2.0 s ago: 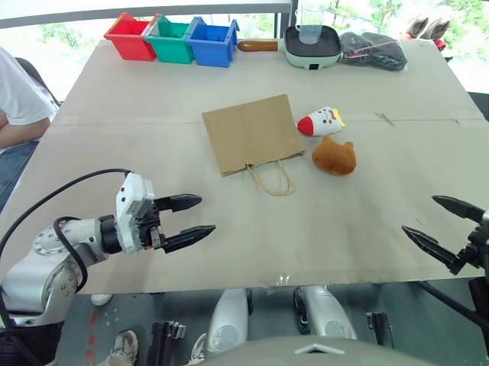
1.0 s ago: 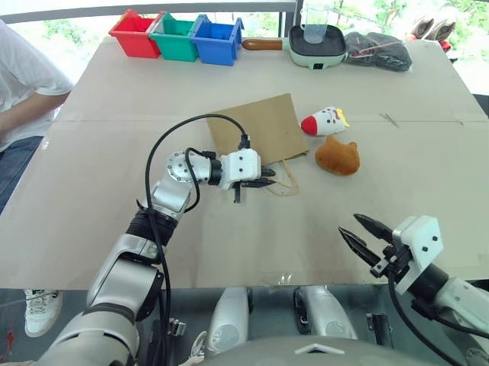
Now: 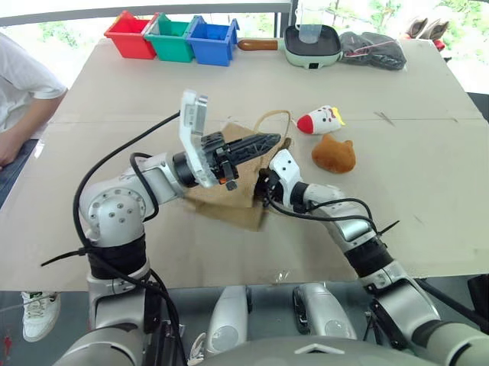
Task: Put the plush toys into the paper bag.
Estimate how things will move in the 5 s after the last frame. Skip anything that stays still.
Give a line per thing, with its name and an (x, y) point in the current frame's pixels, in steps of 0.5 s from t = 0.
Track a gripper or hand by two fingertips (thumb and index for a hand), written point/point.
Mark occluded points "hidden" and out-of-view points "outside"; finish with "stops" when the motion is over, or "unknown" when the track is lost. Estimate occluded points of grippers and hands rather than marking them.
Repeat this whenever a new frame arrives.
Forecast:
brown paper bag: (235, 175) (223, 178) (212, 165) (214, 178) (210, 169) (212, 164) (214, 158) (210, 164) (202, 164) (204, 165) (211, 172)
brown bear plush toy: (334, 154) (332, 154) (325, 154) (332, 155) (330, 153) (327, 145) (262, 156) (235, 170) (224, 172) (229, 164) (237, 159)
white and red plush toy: (320, 120) (319, 120) (311, 122) (319, 122) (317, 121) (318, 120) (320, 120) (324, 120) (321, 120) (305, 118) (260, 129)
left gripper: (279, 136)/(280, 137) (268, 124)/(270, 125) (238, 71)/(240, 73) (221, 127)/(223, 129) (211, 111)/(213, 112) (212, 106)/(214, 108) (234, 102)/(236, 104) (225, 111)/(227, 113) (201, 106)/(204, 108) (196, 95)/(199, 97) (211, 88)/(213, 90)
right gripper: (249, 175)/(247, 181) (237, 177)/(234, 188) (243, 167)/(231, 201) (243, 165)/(240, 175) (325, 140)/(312, 160) (332, 137)/(328, 145) (264, 146)/(260, 157) (235, 146)/(232, 176) (297, 115)/(289, 133) (305, 115)/(299, 124) (263, 129)/(260, 140)

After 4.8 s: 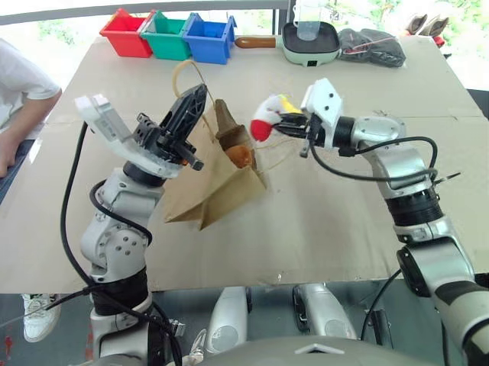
brown paper bag: (212, 168) (208, 179) (202, 184) (194, 189) (190, 193) (188, 194) (209, 176) (243, 156) (260, 167) (263, 178) (255, 181)
brown bear plush toy: (237, 159) hidden hidden (222, 191) (218, 190) (213, 190) hidden hidden (261, 174) (263, 173) hidden
white and red plush toy: (271, 116) (243, 149) (233, 168) (250, 189) (263, 220) (262, 228) (264, 219) (305, 170) (303, 121) (274, 104) (262, 140)
left gripper: (204, 84)/(206, 86) (220, 93)/(223, 95) (216, 104)/(219, 106) (189, 112)/(192, 114) (176, 115)/(179, 118) (175, 115)/(178, 117) (200, 88)/(202, 91) (236, 67)/(238, 70) (247, 96)/(250, 98) (238, 116)/(240, 118) (231, 117)/(233, 120)
right gripper: (277, 115)/(272, 126) (242, 149)/(241, 162) (238, 165)/(239, 189) (272, 172)/(264, 193) (272, 178)/(267, 185) (297, 188)/(293, 210) (275, 202)/(272, 215) (311, 164)/(305, 172) (311, 113)/(303, 125) (276, 100)/(273, 114) (252, 129)/(258, 156)
human hand: (0, 166)/(2, 177) (0, 166)/(2, 176) (0, 163)/(3, 174) (0, 163)/(2, 174) (0, 165)/(2, 175) (0, 167)/(1, 176) (2, 154)/(8, 169) (1, 160)/(5, 172) stops

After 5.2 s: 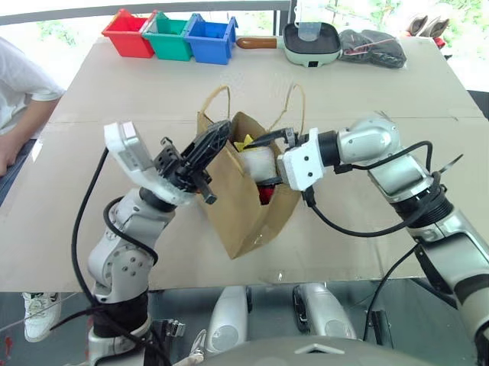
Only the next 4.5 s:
brown paper bag: (249, 183) (243, 186) (246, 180) (252, 165) (271, 139) (274, 137) (270, 133) (269, 131) (266, 140) (269, 143)
brown bear plush toy: hidden (249, 191) (250, 182) (257, 168) (281, 150) (281, 150) (267, 147) hidden hidden hidden
white and red plush toy: (258, 166) (238, 162) (234, 153) (246, 143) (285, 126) (288, 125) (285, 121) (283, 119) hidden hidden
left gripper: (228, 120)/(231, 123) (221, 123)/(223, 125) (212, 109)/(215, 111) (207, 98)/(210, 101) (229, 101)/(231, 102) (204, 122)/(223, 142) (231, 159)/(258, 176) (228, 142)/(257, 150) (214, 137)/(234, 143) (220, 133)/(239, 151)
right gripper: (243, 147)/(252, 184) (321, 79)/(305, 105) (273, 93)/(264, 105) (262, 86)/(257, 91) (292, 105)/(280, 114) (327, 130)/(316, 153) (270, 162)/(267, 166) (287, 165)/(281, 175) (352, 156)/(331, 190) (367, 152)/(345, 185)

